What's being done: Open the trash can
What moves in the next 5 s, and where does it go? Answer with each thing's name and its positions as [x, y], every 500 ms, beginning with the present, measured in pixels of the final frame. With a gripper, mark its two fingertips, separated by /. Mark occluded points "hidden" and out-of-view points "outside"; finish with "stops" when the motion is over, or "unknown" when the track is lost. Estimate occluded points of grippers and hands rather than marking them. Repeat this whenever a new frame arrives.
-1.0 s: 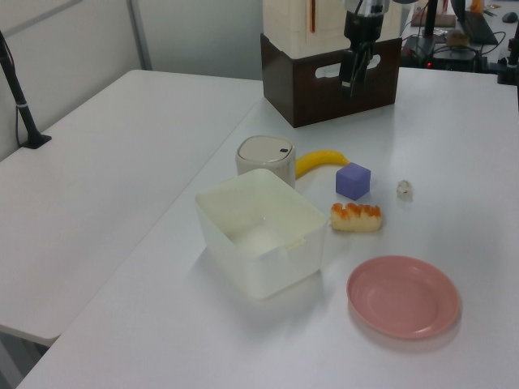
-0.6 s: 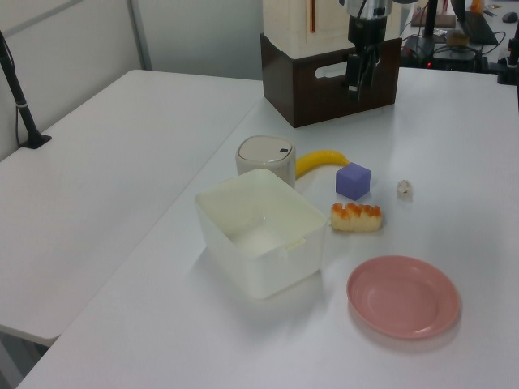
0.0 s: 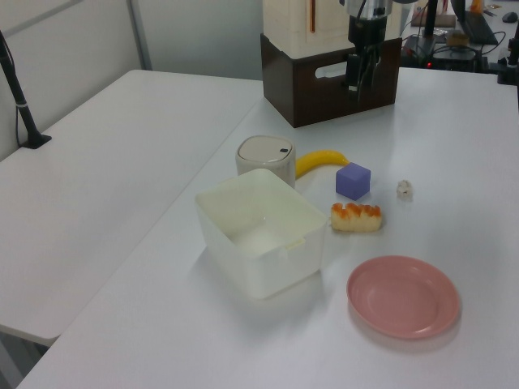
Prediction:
gripper: [367, 85]/[353, 99] [367, 85]/[353, 99] [367, 85]/[353, 99] [365, 89]/[353, 102] [358, 102]/[355, 106] [347, 99]/[346, 100] [281, 112]/[281, 112] [261, 133]/[261, 134] [258, 150]/[257, 150] [257, 146]/[257, 147] [295, 105]/[288, 112]

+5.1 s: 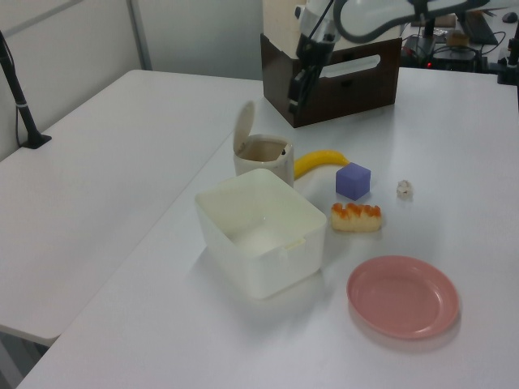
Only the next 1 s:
gripper: [303, 103]/[294, 111] [339, 87]/[327, 102] [347, 90]/[336, 106]

